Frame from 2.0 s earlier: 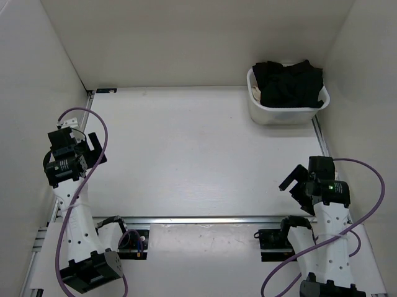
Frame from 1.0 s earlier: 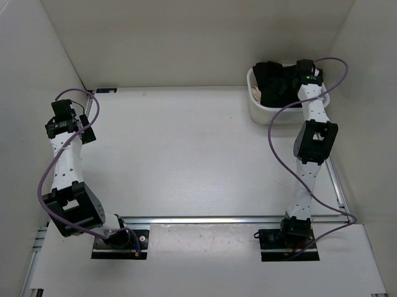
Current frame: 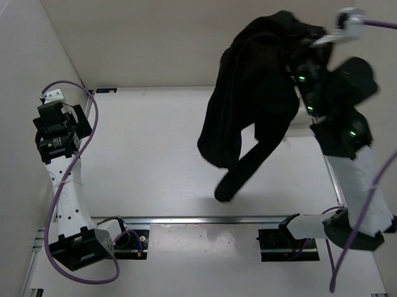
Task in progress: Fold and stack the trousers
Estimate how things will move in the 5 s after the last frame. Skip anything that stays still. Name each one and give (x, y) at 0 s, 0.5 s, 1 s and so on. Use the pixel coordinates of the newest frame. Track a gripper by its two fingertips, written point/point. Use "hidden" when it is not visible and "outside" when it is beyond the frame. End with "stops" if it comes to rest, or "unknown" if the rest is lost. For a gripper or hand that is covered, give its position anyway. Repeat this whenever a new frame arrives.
black trousers: (256, 93) (210, 143) (200, 155) (199, 155) (197, 149) (187, 145) (177, 151) (187, 159) (187, 159) (189, 155) (193, 149)
robot's left gripper: (58, 136)/(82, 127) (62, 139)/(85, 131) (129, 147)/(148, 147) (166, 179)/(173, 183) (144, 157)/(144, 157) (133, 169)/(133, 169) (125, 175)/(125, 175) (118, 147)/(139, 148) (159, 133)/(175, 135) (158, 134)/(158, 134) (116, 105)/(116, 105)
robot's right gripper: (269, 32)/(269, 32) (181, 116)/(202, 117) (228, 160)/(249, 163) (239, 175)/(239, 175) (296, 118)/(296, 118) (242, 26)/(242, 26) (169, 135)/(185, 139) (222, 131)/(241, 138) (245, 145)/(262, 156) (248, 153)/(248, 153) (270, 135)/(271, 135)

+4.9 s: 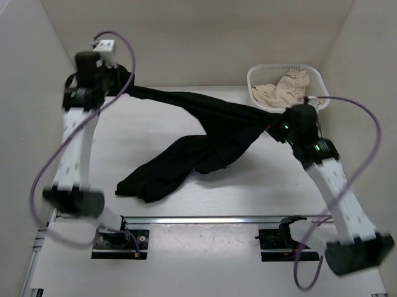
black trousers: (194, 141) (193, 175) (192, 184) (194, 180) (206, 151) (214, 176) (216, 186) (209, 187) (189, 150) (176, 125) (176, 146)
robot's left gripper: (122, 86)/(122, 86) (114, 203)/(114, 203) (100, 191)/(122, 192) (126, 196)/(144, 197) (131, 147)/(131, 147) (122, 203)/(134, 203) (109, 176)/(129, 174) (110, 211)/(128, 208) (102, 158)/(102, 158) (96, 143)/(96, 143) (90, 197)/(109, 190)
robot's right gripper: (265, 126)/(265, 126) (262, 187)/(277, 202) (264, 171)/(281, 184) (262, 183)/(267, 189) (274, 153)/(274, 153) (287, 188)/(295, 206) (254, 137)/(269, 148) (236, 142)/(239, 143) (233, 102)/(233, 102) (245, 105)/(248, 107) (251, 165)/(264, 176)

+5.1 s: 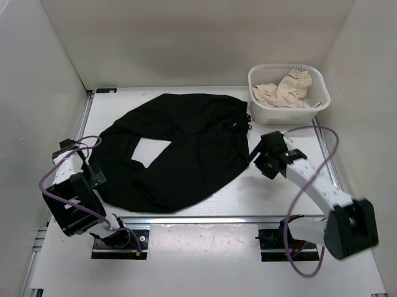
black trousers: (177, 152) (177, 152) (174, 157) (176, 164) (177, 157) (185, 160) (187, 159) (183, 149) (181, 150) (188, 155) (194, 157)
robot's left gripper: (84, 200)/(103, 191) (84, 204)/(102, 193) (89, 188)/(99, 181) (90, 192)/(105, 183) (70, 148)/(70, 148) (74, 186)/(92, 176) (94, 196)/(110, 183) (100, 162)/(100, 162) (112, 142)/(115, 142) (114, 148)/(133, 143) (87, 167)/(106, 160)
robot's right gripper: (248, 160)/(262, 171) (229, 135)/(246, 139) (249, 151)/(249, 151) (255, 173)/(255, 173) (271, 139)/(271, 139) (283, 166)/(283, 166) (283, 167)/(283, 167) (283, 138)/(283, 138) (250, 162)/(250, 162) (267, 164)/(267, 164) (280, 173)/(280, 173)

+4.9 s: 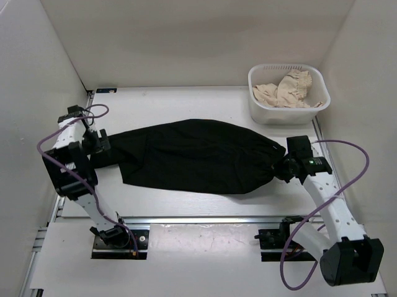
black trousers: (191, 157) (206, 161) (205, 161) (203, 161) (203, 161) (203, 161) (197, 161) (192, 160) (191, 161) (191, 161) (190, 165)
robot's left gripper: (91, 163)/(109, 156) (109, 153)/(110, 152) (96, 120)/(106, 118) (105, 114)/(125, 112) (148, 159)/(165, 163) (147, 155)/(147, 155) (80, 149)/(80, 149) (72, 166)/(72, 166) (87, 149)/(106, 145) (75, 168)/(93, 159) (84, 176)/(89, 173)
robot's right gripper: (273, 172)/(273, 172) (292, 177)/(292, 177) (297, 178)/(297, 178) (289, 178)/(289, 178) (287, 178)/(287, 178) (288, 181)/(288, 181) (296, 173)/(296, 173) (298, 168)/(298, 168) (296, 168)/(296, 168) (293, 173)/(293, 173) (295, 174)/(295, 174)

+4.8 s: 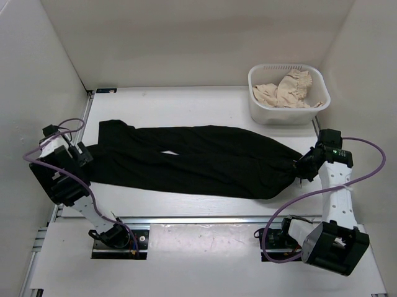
black trousers: (191, 161) (188, 171) (188, 178) (188, 182) stops
robot's left gripper: (75, 177)/(92, 167) (77, 187)/(77, 187) (62, 221)/(74, 211) (76, 175)/(93, 161) (100, 128)/(116, 122) (103, 124)/(118, 119) (112, 125)/(112, 125) (98, 110)/(98, 110) (90, 174)/(107, 166) (91, 151)/(107, 143) (105, 150)/(105, 150)
robot's right gripper: (293, 173)/(293, 173) (300, 183)/(300, 183) (302, 193)/(309, 207) (313, 169)/(325, 187) (296, 156)/(307, 171) (290, 160)/(301, 173) (295, 168)/(295, 168) (297, 166)/(297, 166) (295, 167)/(295, 167) (295, 168)/(295, 168) (297, 167)/(298, 168)

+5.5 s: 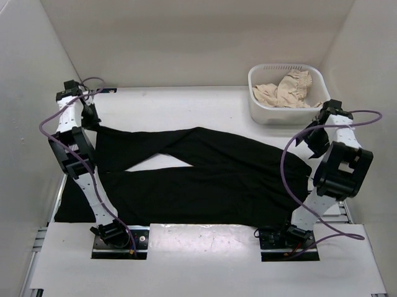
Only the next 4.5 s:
black trousers: (187, 183) (184, 180) (178, 179) (177, 180) (178, 181) (183, 174) (192, 166) (189, 179) (182, 186) (179, 189)
robot's left gripper: (100, 131)/(100, 131) (89, 115)/(89, 115) (60, 98)/(60, 98) (85, 127)/(85, 127) (85, 130)/(85, 130) (80, 115)/(80, 115) (88, 99)/(88, 99) (62, 167)/(62, 167) (57, 187)/(57, 187) (47, 193)/(47, 193)
robot's right gripper: (298, 147)/(310, 158) (294, 164)/(294, 164) (320, 128)/(320, 128) (263, 138)/(273, 148) (265, 149)/(274, 161) (285, 152)/(285, 152) (310, 130)/(310, 130) (304, 155)/(304, 155) (302, 172)/(302, 172) (304, 177)/(304, 177)

